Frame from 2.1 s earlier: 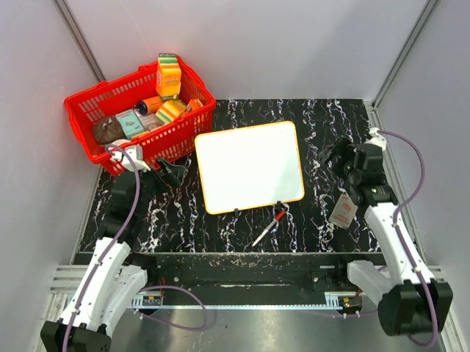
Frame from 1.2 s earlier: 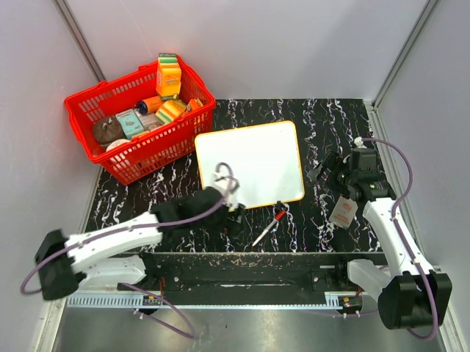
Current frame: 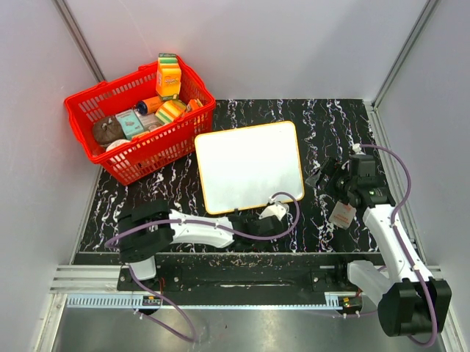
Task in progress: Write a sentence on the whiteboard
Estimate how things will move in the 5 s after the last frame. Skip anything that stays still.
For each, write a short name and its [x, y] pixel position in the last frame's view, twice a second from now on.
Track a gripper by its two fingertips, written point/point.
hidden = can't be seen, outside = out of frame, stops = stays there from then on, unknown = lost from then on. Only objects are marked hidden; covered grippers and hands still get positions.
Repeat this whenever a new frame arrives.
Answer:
white marker with red cap: hidden [264, 223] [248, 203] [238, 189] [234, 179] [237, 178] [248, 171] [248, 174] [248, 177] [248, 181] [249, 184]
robot's left gripper: [262, 238]/[262, 238] [255, 234]/[255, 234] [242, 214]/[242, 214] [219, 190]/[219, 190] [227, 192]/[227, 192] [227, 191]/[230, 197] [230, 190]/[236, 197] [237, 193]/[237, 193] [235, 197]/[235, 197] [235, 203]/[235, 203] [234, 204]/[235, 204]
robot's right gripper: [308, 181]/[328, 192] [308, 179]/[328, 189] [297, 173]/[314, 179] [257, 182]/[268, 181] [233, 181]/[238, 179] [230, 179]/[230, 179] [242, 170]/[242, 170] [241, 173]/[241, 173] [240, 183]/[247, 178] [241, 185]/[244, 183] [241, 187]/[241, 186]

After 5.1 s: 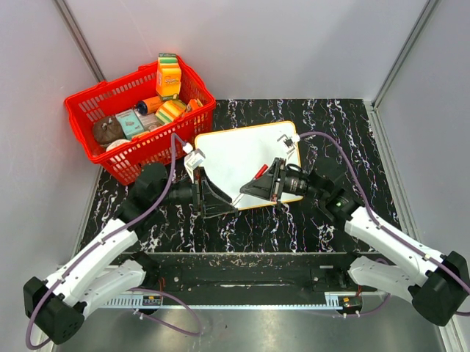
white marker with red cap: [249, 186] [264, 190] [280, 194] [279, 194] [275, 186] [271, 174] [271, 161] [268, 154] [258, 149] [252, 145] [255, 143]
yellow-framed whiteboard: [249, 167] [249, 167] [249, 167] [249, 167] [249, 167] [249, 167] [249, 167] [252, 168] [257, 169] stops
robot's left gripper: [232, 199]/[235, 207] [215, 191]/[228, 201] [203, 201]/[220, 206] [200, 199]/[218, 202] [194, 195]/[213, 194] [191, 175]/[207, 174] [199, 162]/[208, 163] [208, 161]/[209, 161] [215, 169]/[215, 169] [215, 170]/[218, 171] [216, 157]/[220, 161]
robot's right gripper: [241, 189]/[242, 188] [258, 189]/[260, 188] [275, 193]/[277, 192] [273, 193]/[275, 193] [269, 190]/[271, 190] [263, 174]/[265, 173] [269, 155]/[270, 155] [264, 153]/[266, 153] [252, 150]/[254, 149] [249, 142]/[251, 141] [251, 140]/[253, 139]

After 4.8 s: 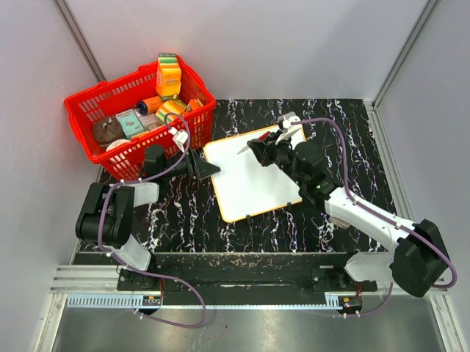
white marker with red cap: [254, 143] [257, 142] [258, 147] [249, 147] [242, 146] [236, 143] [236, 144] [238, 147] [241, 149] [241, 144] [241, 142]
robot's right gripper: [250, 141]/[252, 140] [251, 140]/[253, 139] [253, 145]/[255, 144] [246, 144]/[248, 143] [237, 144]/[239, 143] [231, 140]/[233, 139] [231, 141]/[233, 140] [234, 144]/[236, 143] [236, 147]/[238, 146] [237, 139]/[240, 139] [237, 138]/[239, 138]

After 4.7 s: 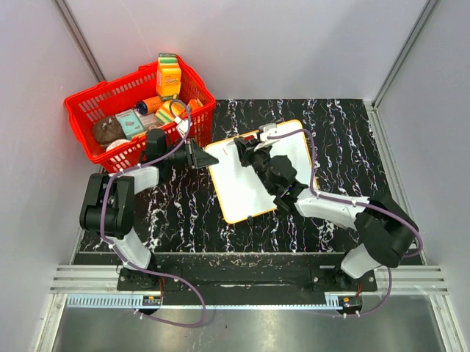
white marker with red cap: [240, 141] [242, 142] [242, 142] [244, 146] [245, 150] [245, 151] [246, 149] [246, 147] [247, 149] [248, 152] [249, 153]
robot's right gripper: [237, 138]/[239, 137] [238, 138]/[240, 138] [239, 138]/[241, 138] [240, 143]/[242, 142] [242, 147]/[243, 146] [244, 153]/[246, 153] [246, 146]/[248, 145] [245, 144]/[247, 144] [245, 145]/[247, 144] [244, 148]/[246, 147] [247, 151]/[249, 150]

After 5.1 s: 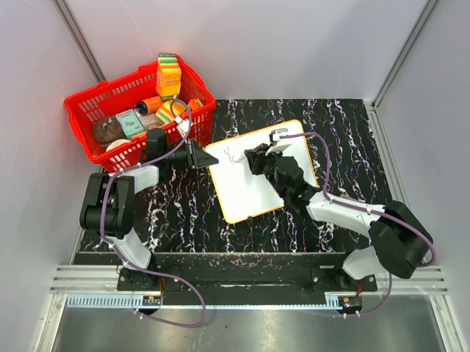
white marker with red cap: [250, 153] [250, 147] [253, 147] [256, 145] [256, 145] [254, 145] [253, 145] [254, 148] [256, 149] [258, 147] [257, 146]
robot's right gripper: [248, 150]/[250, 150] [248, 143]/[250, 143] [249, 145]/[251, 144] [255, 141]/[257, 140] [253, 142]/[255, 141] [252, 142]/[254, 142] [251, 142]/[253, 142] [253, 146]/[255, 146] [254, 147]/[256, 147] [256, 143]/[258, 143] [255, 140]/[257, 140]

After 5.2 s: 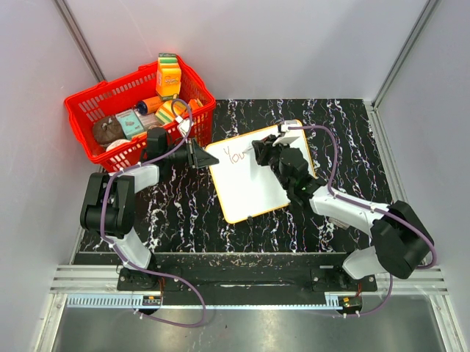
white marker with red cap: [257, 145] [259, 150] [264, 147] [262, 143] [261, 143] [263, 144] [267, 144] [271, 144] [266, 142] stops
robot's right gripper: [255, 141]/[257, 141] [257, 146]/[259, 146] [262, 143]/[264, 143] [259, 138]/[262, 138] [259, 139]/[261, 139] [262, 142]/[264, 142] [266, 141]/[268, 140] [270, 140]/[272, 140] [265, 138]/[267, 138] stops

